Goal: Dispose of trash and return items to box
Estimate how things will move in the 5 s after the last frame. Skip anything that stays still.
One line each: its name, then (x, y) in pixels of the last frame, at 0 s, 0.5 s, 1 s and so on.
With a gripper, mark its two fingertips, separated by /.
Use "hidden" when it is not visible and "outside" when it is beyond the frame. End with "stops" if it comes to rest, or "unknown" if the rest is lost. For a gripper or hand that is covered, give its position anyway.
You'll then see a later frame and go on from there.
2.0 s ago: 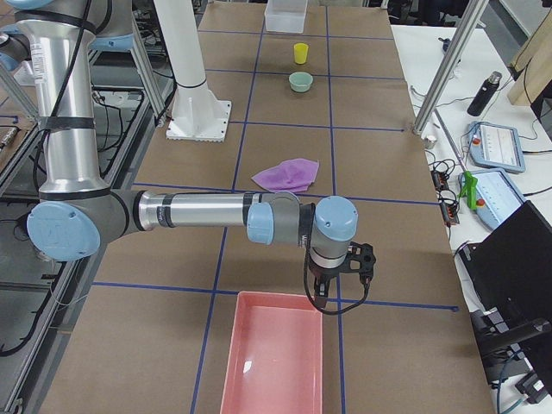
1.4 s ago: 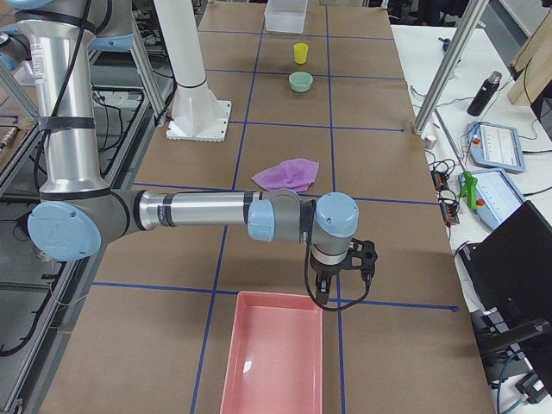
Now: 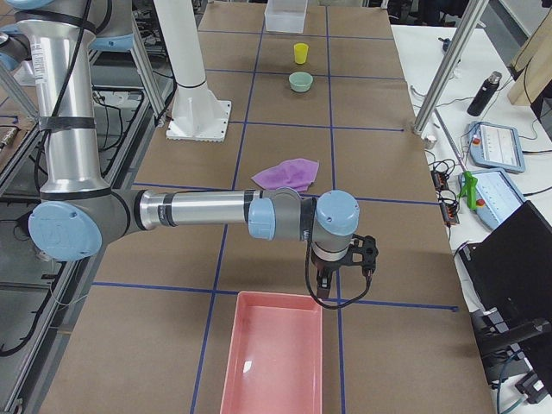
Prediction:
yellow cup: (300, 53) (300, 53) (300, 53) (300, 53) (300, 53) (300, 53) (299, 53) (302, 38) (305, 17) (307, 7) hidden
robot's left gripper: outside outside outside (310, 17)/(311, 23) (300, 36)/(300, 42) (298, 41)/(298, 46) (298, 46)/(298, 47) (300, 36)/(300, 36) (305, 13)/(306, 13) outside outside
robot's right gripper: (324, 260)/(322, 292) (324, 260)/(322, 291) (324, 260)/(322, 291) (325, 259)/(322, 290) (325, 257)/(323, 288) (325, 256)/(323, 288) (325, 252)/(323, 283) (327, 233)/(327, 263) (320, 202)/(318, 228) (315, 186)/(313, 208) (306, 179)/(304, 200)

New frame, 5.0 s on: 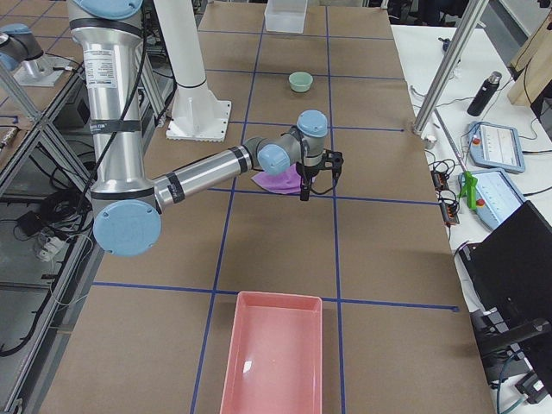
purple cloth: (288, 176) (288, 176) (288, 176) (288, 176) (288, 176) (288, 176) (288, 176) (295, 178) (305, 180) (314, 183) (319, 193)
robot's left gripper: outside outside outside (286, 1)/(285, 3) outside/(287, 5) outside/(288, 4) outside/(289, 3) outside (311, 7)/(313, 12) (304, 42)/(307, 48) (298, 63)/(301, 71)
robot's right gripper: (307, 179)/(304, 200) (303, 178)/(301, 198) (301, 176)/(299, 196) (298, 173)/(297, 192) (292, 161)/(293, 180) (284, 161)/(285, 178) (283, 164)/(284, 173) (289, 166)/(289, 167) (305, 165)/(305, 166) (314, 167)/(314, 168) (318, 178)/(318, 179)

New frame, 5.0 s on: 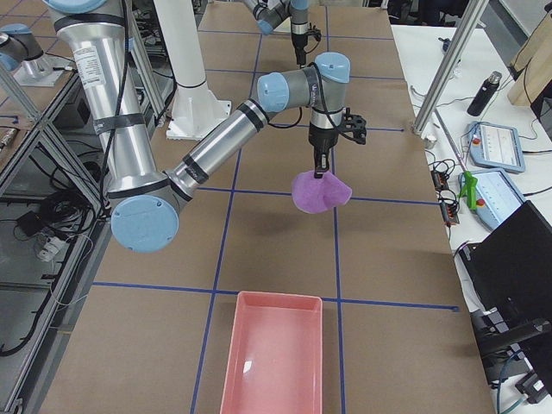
pale green bowl: hidden hidden hidden (301, 69) (309, 44) (316, 20) hidden hidden hidden hidden hidden
purple cloth: (319, 191) (313, 207) (306, 223) (299, 249) (291, 288) (283, 327) (280, 345) (279, 350) stops
robot's left gripper: (298, 63)/(301, 70) (297, 72)/(299, 77) (297, 76)/(297, 76) (298, 61)/(298, 61) (314, 34)/(314, 34) (319, 10)/(319, 11) outside outside outside outside outside
robot's right gripper: (318, 177)/(318, 178) (317, 192)/(317, 193) (309, 207)/(309, 207) (297, 233)/(297, 234) (297, 289)/(297, 290) (284, 331)/(284, 332) (285, 314)/(288, 336) (304, 253)/(306, 285) (311, 207)/(310, 235) (309, 191)/(307, 218) (308, 191)/(306, 218)

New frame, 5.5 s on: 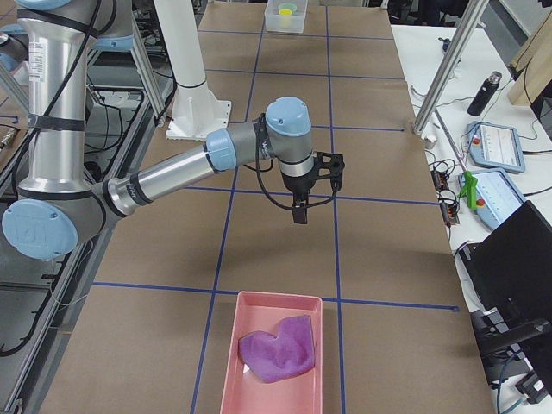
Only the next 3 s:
robot's right gripper: (307, 195)/(304, 223) (296, 213)/(290, 241) (289, 241)/(283, 270) (285, 260)/(278, 290) (283, 267)/(275, 298) stops

